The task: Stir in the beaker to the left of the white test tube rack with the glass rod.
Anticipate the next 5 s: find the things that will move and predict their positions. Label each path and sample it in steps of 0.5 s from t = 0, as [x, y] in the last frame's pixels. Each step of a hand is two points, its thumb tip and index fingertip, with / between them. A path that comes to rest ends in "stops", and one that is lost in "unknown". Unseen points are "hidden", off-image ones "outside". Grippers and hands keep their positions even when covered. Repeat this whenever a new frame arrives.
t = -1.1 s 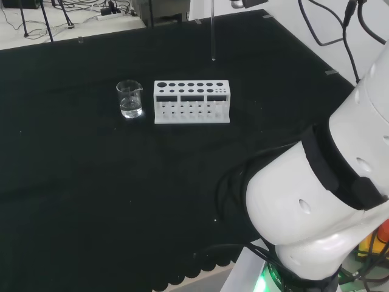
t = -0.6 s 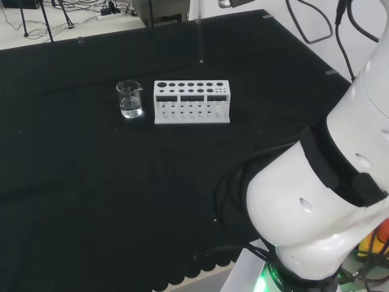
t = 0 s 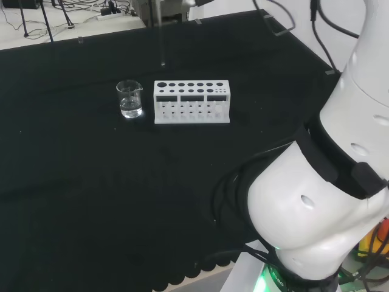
glass rod: [160, 23] [132, 36] [122, 44] [123, 53] [125, 64] [126, 73] [129, 71] [130, 73] [125, 74] stops
five-fingered robot hand: outside [128, 6]/[131, 8] [117, 13]/[120, 15] [118, 23]/[121, 24] [120, 33]/[124, 35] [121, 41]/[125, 43] [124, 39]/[128, 41] [125, 41]/[129, 44] [120, 42]/[124, 44] stops

